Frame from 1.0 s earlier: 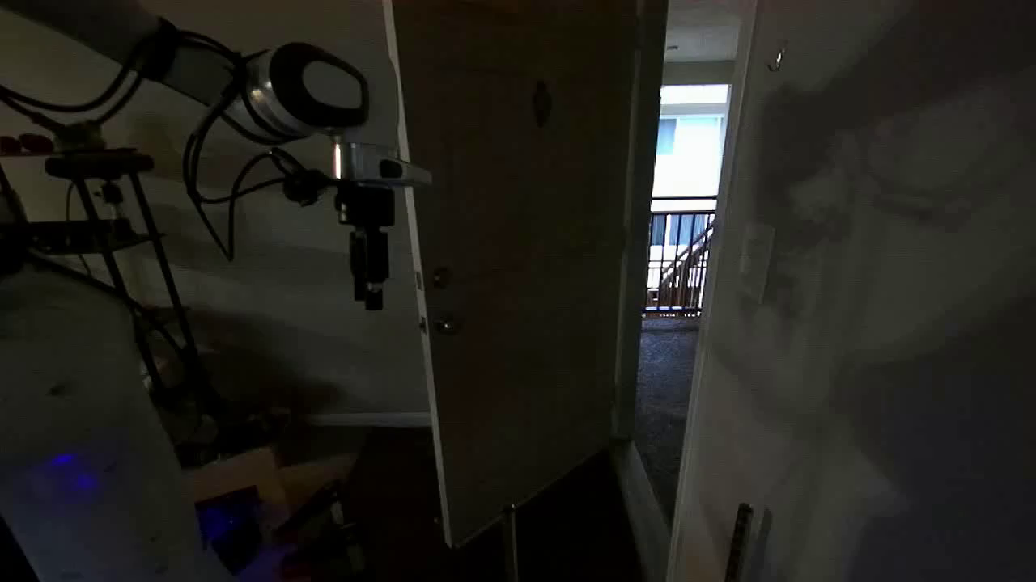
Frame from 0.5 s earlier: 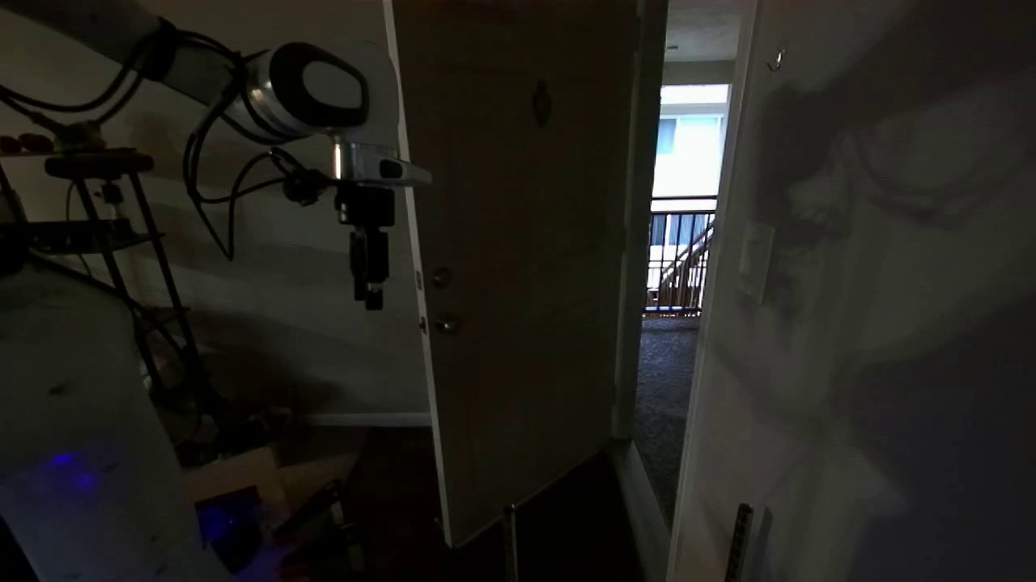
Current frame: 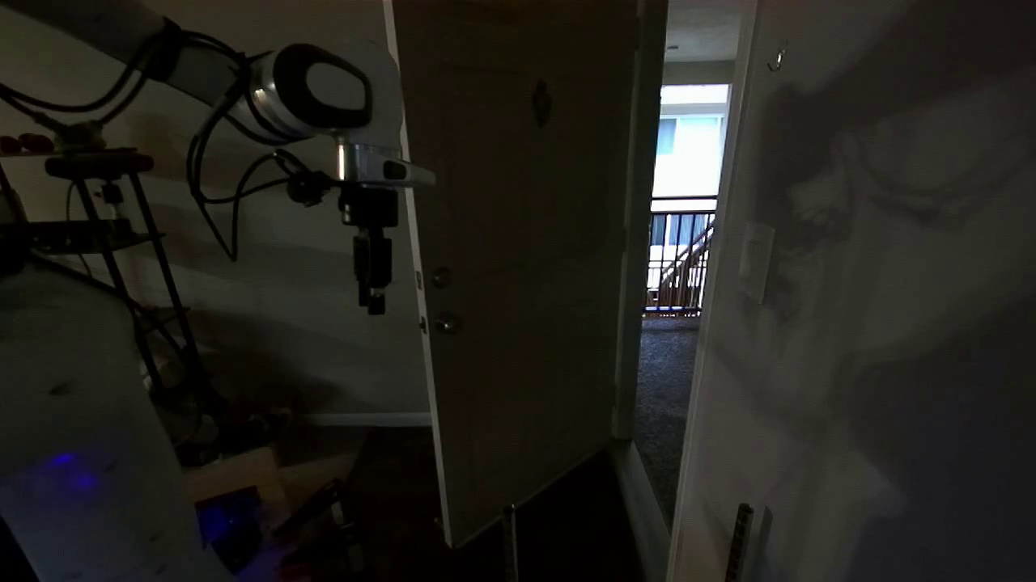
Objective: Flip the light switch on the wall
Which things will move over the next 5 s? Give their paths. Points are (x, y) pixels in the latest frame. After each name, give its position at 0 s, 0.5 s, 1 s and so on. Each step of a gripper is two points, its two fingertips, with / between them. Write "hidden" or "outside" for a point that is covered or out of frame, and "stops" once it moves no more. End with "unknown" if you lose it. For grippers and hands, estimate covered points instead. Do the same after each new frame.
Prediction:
gripper: (377, 314)/(369, 307) (444, 325)/(438, 321) (516, 323)/(515, 322) (580, 310)/(578, 309) (635, 289)/(633, 289) (670, 278)/(668, 277) (693, 265)/(691, 264) (710, 258)/(708, 257) (724, 253)/(723, 252) (740, 252)/(739, 252) (746, 251)/(744, 251)

